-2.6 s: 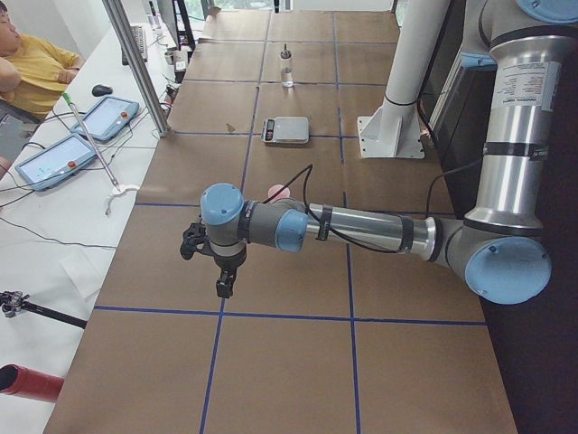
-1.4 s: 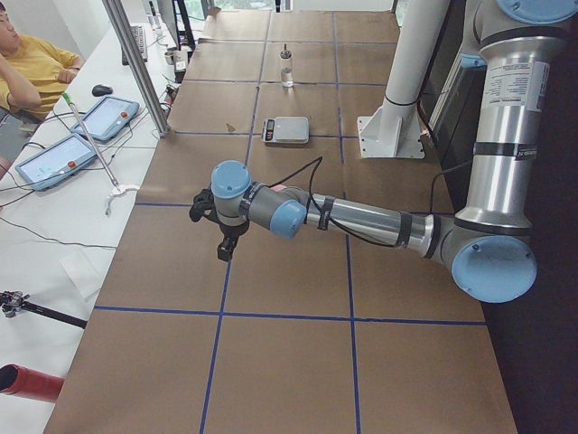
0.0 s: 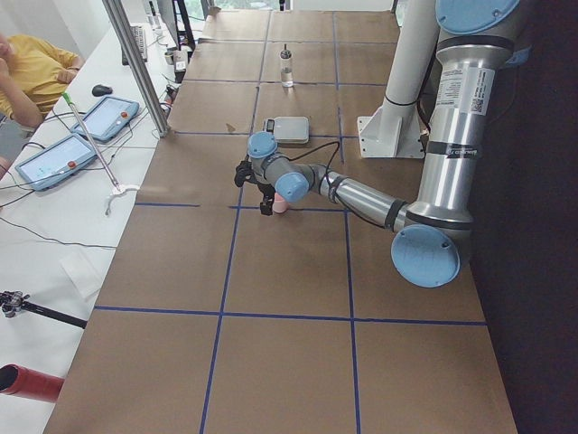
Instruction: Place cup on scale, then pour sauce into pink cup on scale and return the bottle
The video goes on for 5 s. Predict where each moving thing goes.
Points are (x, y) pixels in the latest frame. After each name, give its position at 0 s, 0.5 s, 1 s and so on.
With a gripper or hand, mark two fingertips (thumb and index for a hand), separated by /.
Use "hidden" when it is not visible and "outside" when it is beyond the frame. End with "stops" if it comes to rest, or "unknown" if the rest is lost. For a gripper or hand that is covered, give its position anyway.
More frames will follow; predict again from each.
pink cup: (280, 199) (277, 187) (275, 175) (279, 150) (290, 115) stops
human hand on the right: (61, 72)/(57, 80) (60, 72)/(56, 79) (59, 71)/(55, 78) (43, 59)/(37, 62) (14, 37)/(6, 33) (13, 35)/(4, 30) (15, 35)/(6, 30) (14, 35)/(5, 30) (13, 35)/(4, 30) (18, 39)/(8, 35) (38, 55)/(31, 57)
robot's left gripper: (270, 213)/(277, 193) (279, 211)/(284, 193) (279, 200)/(280, 196) (279, 141)/(279, 141) (295, 117)/(295, 116) (295, 120)/(295, 120) (295, 121)/(294, 118) (292, 110)/(289, 101) (288, 108)/(285, 99) (285, 111)/(282, 101) (283, 112)/(281, 103)
robot's right gripper: (284, 13)/(284, 6) (285, 13)/(284, 6) (285, 13)/(284, 6) (285, 13)/(284, 7) (285, 13)/(284, 7) (286, 14)/(285, 8) (289, 15)/(286, 10) (295, 21)/(292, 18) (305, 27)/(301, 25) (304, 39)/(301, 34) (309, 60)/(305, 53)

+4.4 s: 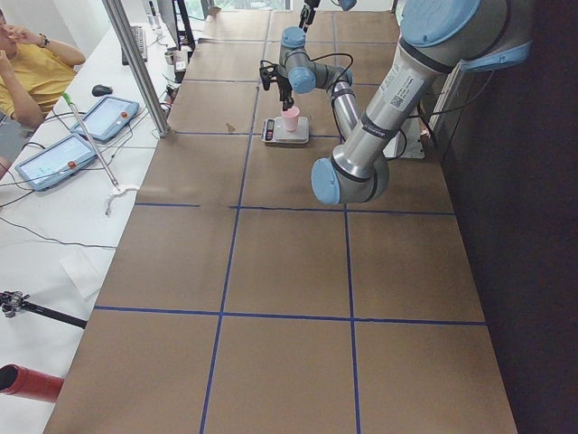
human hand on the left: (3, 56)/(5, 49) (5, 58)/(9, 52) (8, 59)/(13, 55) (16, 63)/(22, 61) (25, 66)/(33, 68) (30, 68)/(39, 73) (29, 66)/(38, 73) (26, 68)/(35, 75) (22, 68)/(32, 71) (21, 62)/(30, 58) (19, 63)/(27, 60)
human hand on the right: (13, 35)/(3, 30) (33, 51)/(25, 51) (53, 67)/(48, 73) (65, 62)/(65, 66) (74, 52)/(80, 52) (83, 44)/(92, 42) (89, 42)/(98, 40) (78, 47)/(87, 47) (53, 55)/(57, 55) (25, 63)/(15, 57) (22, 65)/(12, 60)
robot's right gripper: (306, 34)/(302, 31) (307, 56)/(303, 49) (311, 67)/(308, 60) (308, 70)/(305, 64) (301, 67)/(299, 59) (298, 69)/(296, 60) (296, 68)/(295, 60) (294, 70)/(293, 61) (293, 71)/(293, 61) (291, 72)/(290, 62) (288, 71)/(288, 62)

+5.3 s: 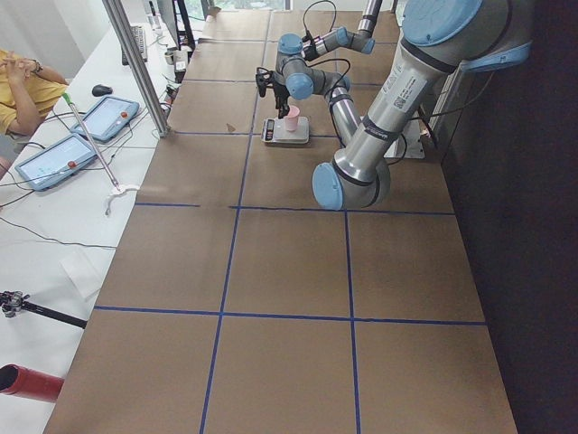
clear glass sauce bottle: hidden hidden hidden hidden hidden (274, 63) (277, 65) (280, 66) (281, 70) (281, 74) (281, 78)
robot's left gripper: (281, 118)/(279, 109) (281, 119)/(279, 110) (281, 120)/(279, 110) (281, 119)/(279, 110) (281, 119)/(279, 110) (281, 121)/(279, 112) (272, 125)/(271, 115) (252, 138)/(252, 128) (241, 154)/(243, 144) (232, 164)/(235, 154) (230, 165)/(234, 155)
robot's right gripper: (287, 71)/(287, 62) (286, 72)/(286, 63) (283, 75)/(282, 66) (279, 73)/(278, 65) (272, 73)/(271, 64) (265, 76)/(264, 66) (264, 77)/(261, 66) (269, 80)/(267, 67) (272, 83)/(268, 68) (275, 87)/(270, 74) (275, 84)/(271, 74)

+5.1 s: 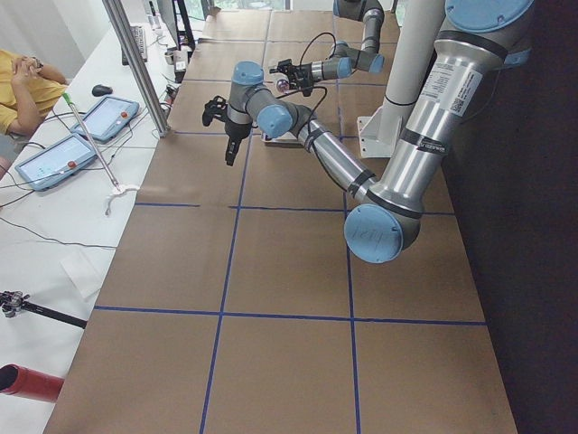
clear glass sauce bottle: (281, 79) (279, 76) (278, 74) (280, 77) (283, 75) (287, 71) (292, 65) stops
robot's right gripper: (275, 84)/(271, 74) (275, 81)/(271, 73) (275, 80)/(271, 72) (275, 80)/(271, 71) (277, 87)/(274, 74) (282, 87)/(280, 74) (286, 77)/(285, 68) stops

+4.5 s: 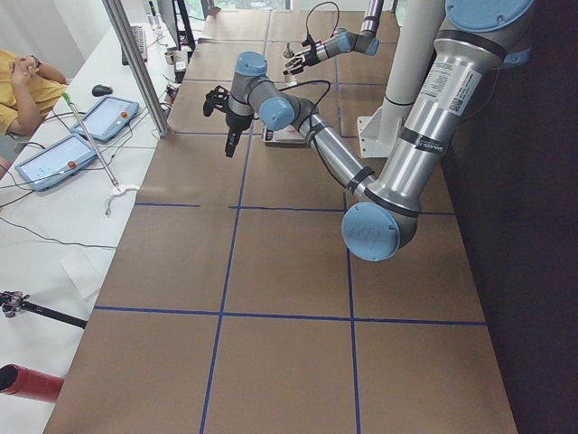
human hand on the left: (23, 65)/(32, 61) (23, 65)/(32, 61) (23, 65)/(32, 61) (23, 65)/(32, 61) (24, 66)/(33, 62) (24, 66)/(34, 62) (23, 66)/(32, 62) (22, 66)/(30, 61) (21, 66)/(28, 61) (20, 65)/(24, 59) (19, 63)/(21, 56)
robot's right gripper: (285, 74)/(286, 68) (285, 75)/(287, 68) (286, 77)/(288, 67) (287, 75)/(289, 66) (287, 73)/(289, 64) (290, 75)/(291, 65) (298, 77)/(298, 67) (308, 70)/(307, 60) (300, 64)/(301, 54) (282, 58)/(284, 47) (266, 48)/(267, 38)

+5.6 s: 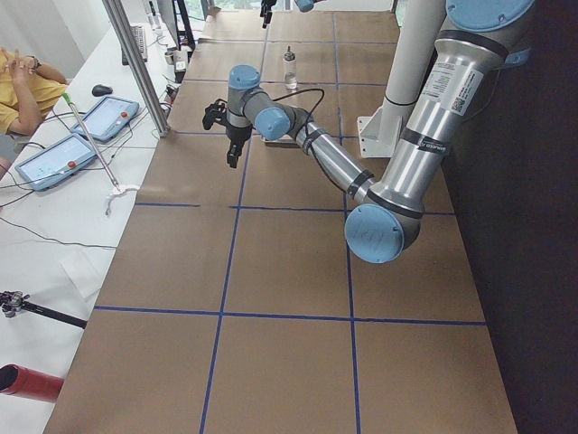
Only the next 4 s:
human hand on the left: (18, 61)/(17, 52) (19, 63)/(23, 56) (20, 63)/(27, 59) (20, 63)/(28, 59) (21, 63)/(29, 59) (21, 64)/(29, 60) (22, 66)/(30, 61) (23, 67)/(33, 63) (25, 68)/(36, 65)
robot's left gripper: (230, 171)/(236, 159) (215, 202)/(229, 182) (234, 264)/(249, 238) (234, 290)/(252, 264) (230, 295)/(244, 266) (224, 299)/(238, 269) (224, 304)/(237, 273) stops
robot's right gripper: (270, 26)/(267, 16) (289, 11)/(286, 5) (299, 11)/(296, 6) stops

